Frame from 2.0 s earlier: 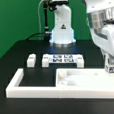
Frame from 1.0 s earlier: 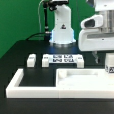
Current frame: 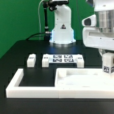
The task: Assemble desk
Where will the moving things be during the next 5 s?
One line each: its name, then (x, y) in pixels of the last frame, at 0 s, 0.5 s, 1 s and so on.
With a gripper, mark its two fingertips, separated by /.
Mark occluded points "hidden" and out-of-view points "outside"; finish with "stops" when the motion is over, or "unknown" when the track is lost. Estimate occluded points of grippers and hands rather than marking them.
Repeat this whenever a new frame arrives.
white desk leg with tags: (109, 68) (111, 68) (111, 68) (111, 68) (111, 68) (110, 68) (110, 68) stops
gripper: (107, 61)/outside outside (113, 62)/outside (109, 61)/outside (101, 63)/outside (107, 64)/outside (108, 63)/(113, 66) (113, 63)/(113, 66) (113, 61)/outside (110, 62)/outside (105, 64)/outside

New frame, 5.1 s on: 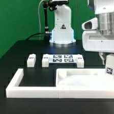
white desk leg with tags: (111, 69) (109, 68) (108, 69) stops
white desk top panel: (86, 79) (85, 79) (84, 78) stops
gripper: (107, 64)/outside (108, 64)/(113, 66) (110, 64)/(109, 67) (110, 62)/(109, 69) (112, 57)/(112, 64) (113, 54)/(113, 60) (111, 45)/outside (106, 46)/outside (95, 50)/(111, 51) (92, 52)/(110, 50) (81, 56)/(97, 55)

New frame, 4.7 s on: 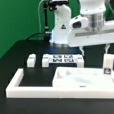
white desk leg with tags: (80, 61) (80, 61) (80, 61) (80, 61) (81, 61) (81, 61) (83, 61) (82, 56) (80, 49) (76, 46) (72, 43)
gripper: (86, 55)/(102, 54) (81, 56)/(96, 55) (75, 55)/(90, 55) (76, 58)/(90, 59) (77, 60)/(91, 61) (79, 61)/(88, 61) (80, 61)/(87, 61) (80, 52)/(86, 52) (78, 48)/(85, 48) (69, 36)/(77, 35) (68, 38)/(76, 37)

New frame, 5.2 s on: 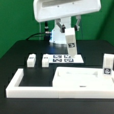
white desk leg with tags: (108, 69) (108, 69) (108, 69) (108, 69) (108, 69) (107, 69) (106, 69) stops
white desk leg with tags: (71, 42) (64, 48) (58, 53) (57, 55) (59, 60) (60, 65) (59, 66) (58, 67) stops
gripper: (66, 33)/(74, 31) (59, 33)/(68, 32) (53, 38)/(62, 38) (53, 42)/(62, 42) (57, 49)/(66, 49) (57, 53)/(65, 54) (55, 54)/(64, 54) (51, 53)/(68, 55) (52, 54)/(71, 55) (51, 56)/(70, 56) (51, 58)/(70, 57)

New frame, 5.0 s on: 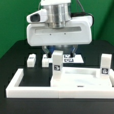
white desk leg with tags: (105, 69) (107, 68) (109, 67) (110, 68) stops
white desk top panel: (82, 78) (83, 78) (84, 78) stops
white desk leg with tags: (58, 67) (59, 67) (61, 67) (64, 67) (64, 67) stops
gripper: (51, 58)/(70, 57) (57, 58)/(65, 58) (59, 58)/(65, 60) (66, 59)/(67, 61) (66, 59)/(67, 62) (58, 59)/(72, 62) (56, 62)/(73, 63) (60, 62)/(67, 63) (65, 61)/(65, 64) (65, 62)/(64, 65) (59, 62)/(70, 65)

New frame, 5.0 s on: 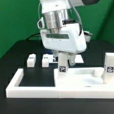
gripper: (59, 62)/(70, 65) (56, 61)/(74, 62) (60, 61)/(67, 63) (63, 61)/(62, 64) (62, 60)/(66, 64) (59, 60)/(72, 62) (56, 61)/(73, 62) (59, 61)/(65, 63) (63, 60)/(63, 63) (58, 62)/(67, 65) (54, 63)/(70, 64)

